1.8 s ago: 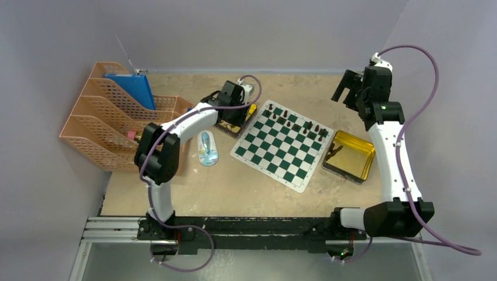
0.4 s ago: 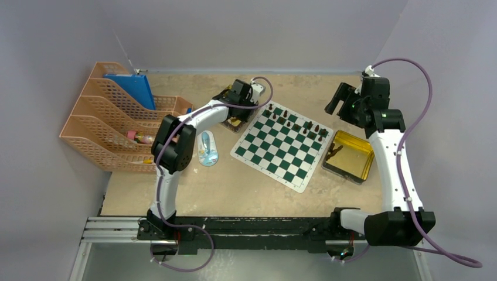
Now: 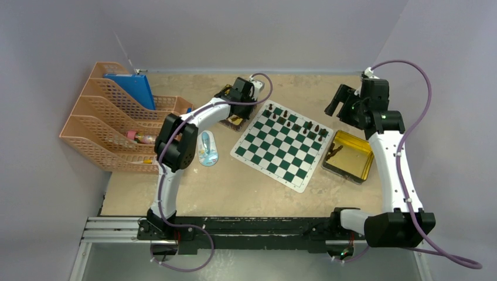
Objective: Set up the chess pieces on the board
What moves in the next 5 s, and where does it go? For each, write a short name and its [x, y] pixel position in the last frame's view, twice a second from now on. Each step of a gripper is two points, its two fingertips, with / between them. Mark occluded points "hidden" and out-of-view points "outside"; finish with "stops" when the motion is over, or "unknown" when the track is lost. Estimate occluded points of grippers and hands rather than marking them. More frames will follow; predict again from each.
dark brown chess piece: [338, 150] [338, 150] [338, 150] [338, 150] [338, 150] [338, 150] [343, 144] [349, 131] [308, 127] [283, 125] [269, 123]
dark brown chess piece: [329, 156] [329, 156] [329, 156] [329, 156] [329, 156] [329, 156] [334, 150] [339, 138] [300, 136] [276, 136] [261, 137]
robot's left gripper: [247, 115]/[248, 115] [243, 111]/[252, 115] [237, 108]/[249, 113] [226, 143]/[241, 147] [214, 151]/[232, 154] [215, 151]/[232, 154] [218, 147]/[233, 149] [225, 140]/[237, 141] [241, 137]/[250, 136] [250, 135]/[258, 133] [249, 135]/[257, 133]
robot's right gripper: [327, 110]/[346, 118] [328, 122]/[344, 131] [348, 132]/[353, 136] [346, 142]/[350, 146] [342, 143]/[345, 147] [340, 147]/[342, 150] [346, 144]/[347, 146] [359, 124]/[360, 125] [310, 120]/[311, 121] [267, 119]/[268, 120] [257, 117]/[259, 118]

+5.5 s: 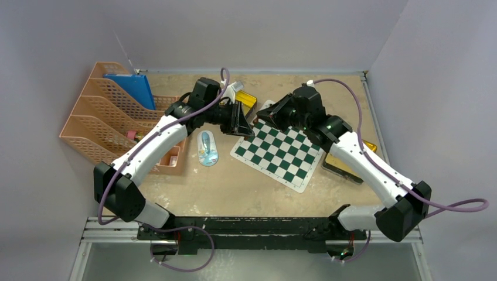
dark brown chess piece: [248, 137] [240, 144] [231, 153] [228, 158] [227, 159] [227, 160] [226, 161] [223, 165] [221, 168] stops
robot's left gripper: [252, 134]/[254, 134] [246, 142]/[249, 141] [235, 148]/[237, 147] [231, 158]/[234, 157] [230, 159]/[233, 158] [230, 159]/[233, 158] [229, 159]/[232, 158] [225, 165]/[227, 164] [225, 167]/[227, 166] stops
robot's right gripper: [259, 114]/[260, 115] [267, 106]/[268, 107] [262, 130]/[264, 130] [254, 142]/[255, 141] [250, 144]/[252, 143] [249, 150]/[252, 148] [242, 142]/[252, 136] [243, 143]/[253, 141] [250, 150]/[258, 147] [253, 150]/[257, 149] [256, 140]/[257, 140]

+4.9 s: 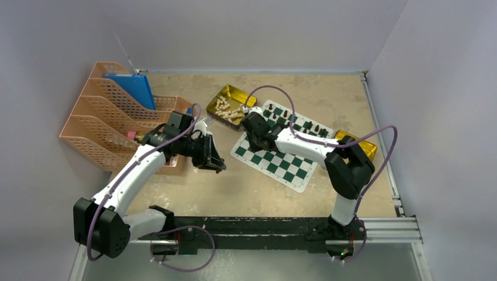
dark brown chess piece: [219, 170] [219, 170] [218, 171] [218, 170] [219, 168] [219, 168] [219, 168] [219, 168] [221, 165] [227, 156] [225, 153]
robot's left gripper: [223, 168]/[225, 167] [222, 168]/[225, 167] [222, 167]/[225, 166] [223, 167]/[225, 166] [223, 166]/[226, 165] [223, 165]/[226, 165] [223, 165]/[226, 164] [223, 165]/[226, 164] [224, 163]/[227, 162] [231, 154]/[233, 152] [229, 151]/[230, 147]
robot's right gripper: [255, 145]/[256, 145] [285, 117]/[286, 117] [296, 109]/[298, 109] [294, 115]/[296, 116] [295, 111]/[296, 112] [294, 113]/[296, 113] [295, 114]/[297, 114] [295, 114]/[297, 114] [293, 111]/[300, 112] [291, 88]/[299, 87] [238, 143]/[243, 132]

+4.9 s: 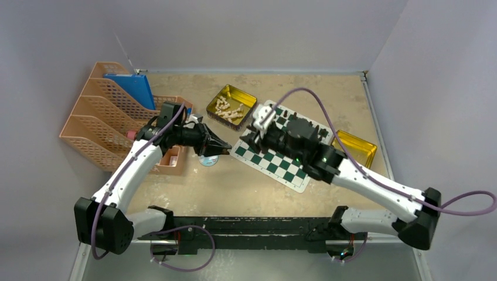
robot's left gripper: [230, 150]/[231, 147] [227, 157]/[228, 153] [227, 158]/[228, 153] [227, 157]/[228, 153] [227, 157]/[228, 153] [225, 163]/[229, 146] [217, 148]/[225, 134] [213, 138]/[224, 132] [214, 141]/[225, 137] stops
robot's right gripper: [240, 136]/[245, 127] [222, 165]/[224, 154] [222, 160]/[224, 153] [219, 163]/[221, 156] [220, 158]/[221, 155] [224, 153]/[225, 151] [267, 111]/[269, 110] [292, 108]/[294, 108] [303, 111]/[305, 111] [301, 113]/[302, 113] [301, 115]/[302, 115]

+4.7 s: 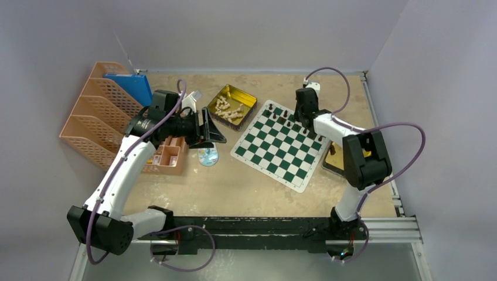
robot's left gripper: [215, 144]/[226, 140] [215, 145]/[226, 140] [215, 144]/[226, 139] [212, 146]/[225, 140] [208, 154]/[223, 148] stops
robot's right gripper: [300, 114]/[302, 114] [302, 115]/[303, 116] [302, 116]/[304, 116] [298, 107]/[307, 108] [315, 109]/[324, 110] [343, 129]/[351, 130] [346, 144]/[352, 143] [339, 149]/[344, 147] [335, 145]/[342, 143] [334, 147]/[340, 145] [332, 150]/[338, 148]

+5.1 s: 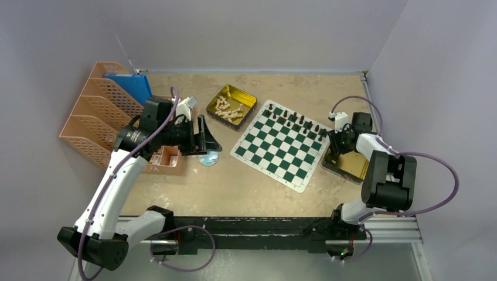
dark brown chess piece: [332, 150] [333, 150] [340, 141] hidden [286, 111] [258, 127] [251, 132] [251, 133] [253, 134] [255, 112] [256, 104]
robot's left gripper: [208, 151]/[221, 148] [208, 150]/[221, 147] [209, 149]/[221, 145] [210, 141]/[221, 137] [219, 128]/[228, 124] [233, 124]/[240, 117] [245, 131]/[251, 126] [248, 130]/[251, 127] [250, 129]/[251, 128] [254, 109]/[256, 108] [255, 98]/[257, 98]
robot's right gripper: [332, 151]/[338, 148] [334, 150]/[336, 149] [342, 144]/[344, 143] [344, 106]/[346, 106] [285, 115]/[287, 113] [258, 130]/[260, 127] [251, 135]/[253, 133] [250, 136]/[252, 133] [251, 136]/[254, 132] [264, 139]/[283, 124] [297, 124]/[319, 116]

